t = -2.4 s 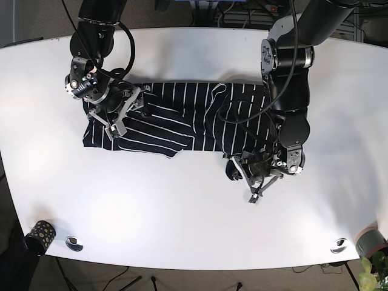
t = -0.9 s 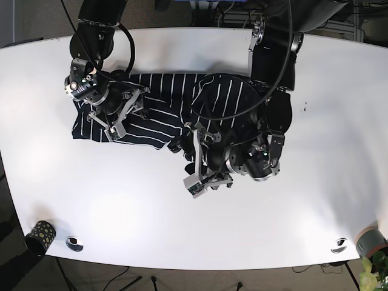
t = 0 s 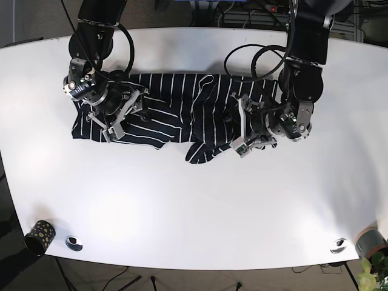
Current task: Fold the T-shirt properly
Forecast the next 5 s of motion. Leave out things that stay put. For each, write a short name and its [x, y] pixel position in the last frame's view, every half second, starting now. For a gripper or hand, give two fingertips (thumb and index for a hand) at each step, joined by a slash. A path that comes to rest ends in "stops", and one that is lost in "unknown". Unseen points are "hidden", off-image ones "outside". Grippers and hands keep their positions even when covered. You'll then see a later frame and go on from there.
navy white-striped T-shirt: [177, 111] [178, 114] [178, 117] [179, 120] [155, 125] [154, 125] [153, 124] [153, 125] [153, 126] [152, 125] [154, 122]
robot's left gripper: [238, 135]/[227, 123] [257, 161]/[243, 148] [282, 143]/[267, 134] [275, 133]/[261, 125] [244, 126]/[230, 118] [199, 113]/[187, 103] [193, 108]/[181, 97] [207, 116]/[194, 105] [248, 122]/[234, 110] [243, 140]/[229, 127] [195, 165]/[183, 149]
robot's right gripper: [144, 121]/[125, 128] [90, 137]/[73, 135] [82, 116]/[73, 109] [112, 118]/[103, 114] [86, 128]/[84, 128] [123, 138]/[121, 138] [160, 136]/[157, 138] [171, 131]/[150, 145] [176, 124]/[155, 138] [166, 113]/[159, 117] [157, 116]/[154, 118]

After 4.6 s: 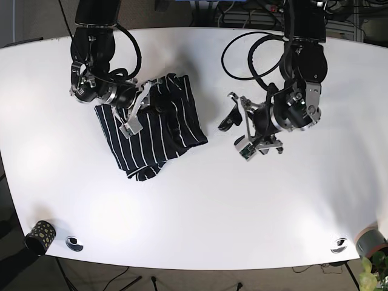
navy white-striped T-shirt: [152, 125] [154, 122] [151, 122] [161, 129] [171, 133] [170, 133] [175, 130] [223, 139] [243, 141] [256, 137] [318, 125]
robot's left gripper: [235, 148]/[222, 134] [186, 161]/[175, 145] [172, 127]/[162, 111] [203, 141]/[193, 128] [225, 173]/[214, 157] [196, 125]/[185, 110] [213, 124]/[202, 112] [257, 159]/[245, 146] [259, 173]/[238, 160] [248, 151]/[223, 140] [329, 143]/[306, 138]
robot's right gripper: [167, 108]/[164, 110] [146, 124]/[143, 125] [125, 160]/[122, 160] [128, 156]/[125, 156] [118, 159]/[115, 159] [128, 164]/[124, 165] [127, 140]/[123, 141] [174, 122]/[170, 124] [210, 120]/[206, 123] [182, 126]/[178, 129] [174, 136]/[170, 138]

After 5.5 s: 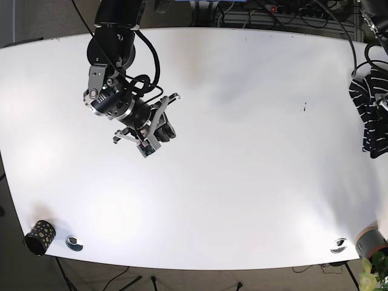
navy white-striped T-shirt: [380, 113] [382, 108] stops
olive green T-shirt: hidden hidden hidden hidden hidden hidden hidden hidden [200, 273] [192, 245] [180, 198]
robot's left gripper: outside/[376, 109] outside [381, 152]/[360, 147] [319, 140]/[295, 136] [297, 100]/[274, 98] [291, 61]/[269, 59] [288, 25]/[270, 23] outside outside outside outside
robot's right gripper: [168, 136]/[164, 139] [161, 132]/[156, 134] [125, 147]/[120, 149] [112, 148]/[107, 150] [97, 125]/[93, 126] [100, 76]/[96, 77] [105, 31]/[101, 32] outside outside outside outside

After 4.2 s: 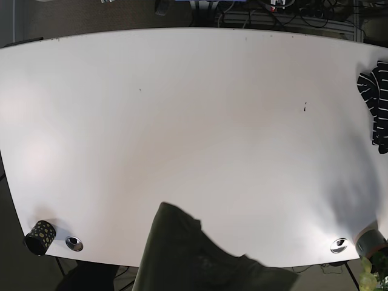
navy white-striped T-shirt: [383, 106] [383, 106] [383, 106] [383, 106] [383, 106] [381, 109] [379, 112] [368, 134] [316, 239] hidden hidden
olive green T-shirt: [200, 273] [187, 226] [175, 179] [172, 170] [172, 170] [172, 170] [172, 170] [172, 170] [172, 172] stops
hand on the left: outside outside [130, 263]/[127, 258] [177, 288]/[169, 284] outside outside outside outside outside outside outside
robot's left gripper: outside outside [284, 6]/[268, 4] [291, 46]/[273, 43] [294, 75]/[271, 72] [305, 79]/[283, 76] [318, 83]/[296, 81] [319, 80]/[297, 78] stops
robot's right gripper: outside outside outside [103, 21]/[99, 21] [112, 73]/[108, 75] [124, 120]/[103, 130] [184, 120]/[169, 137] [206, 111]/[194, 129] [197, 126]/[183, 142] [195, 132]/[182, 146] [197, 140]/[196, 142]

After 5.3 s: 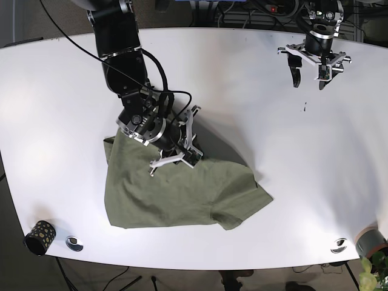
olive green T-shirt: [175, 177] [166, 189] [165, 195] [164, 200] [165, 202] [166, 204] [174, 204] [211, 193] [246, 249] [223, 216] [230, 179]
robot's left gripper: [319, 85]/[296, 82] [288, 105]/[265, 100] [219, 120]/[199, 107] [186, 135]/[169, 121] [154, 130]/[141, 114] [155, 124]/[154, 123] [244, 143]/[244, 142] [327, 169]/[327, 169] [367, 231]/[366, 231] [379, 216]/[378, 216] [384, 164]/[383, 164]
robot's right gripper: [195, 161]/[194, 163] [180, 270]/[178, 272] outside outside outside outside outside [115, 282]/[113, 283] outside [90, 269]/[88, 270] [106, 193]/[104, 193]

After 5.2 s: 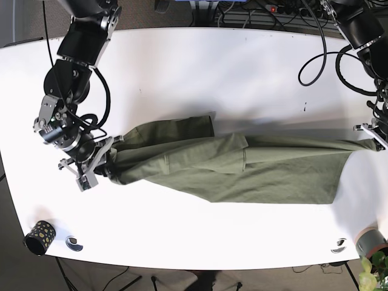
olive green T-shirt: [236, 164] [255, 135] [255, 129] [252, 120] [249, 117] [246, 116] [246, 116] [246, 116] [240, 115] [216, 137] [198, 164]
hand on the left: outside outside [66, 283]/[58, 281] [54, 274]/[48, 270] outside outside outside outside outside outside outside
robot's left gripper: [383, 149]/[383, 149] outside [385, 110]/[384, 110] [383, 111]/[383, 111] [374, 114]/[374, 114] [373, 113]/[373, 113] [359, 114]/[359, 114] [361, 118]/[360, 117] [362, 118]/[361, 118] [353, 175]/[353, 175] [350, 221]/[349, 221]
robot's right gripper: [111, 169]/[109, 169] [121, 115]/[119, 115] [130, 100]/[128, 101] [133, 67]/[131, 68] [137, 62]/[122, 70] [119, 70]/[100, 75] [136, 57]/[116, 64] [145, 59]/[124, 67] [123, 64]/[121, 65] [87, 127]/[85, 127] [82, 195]/[80, 196]

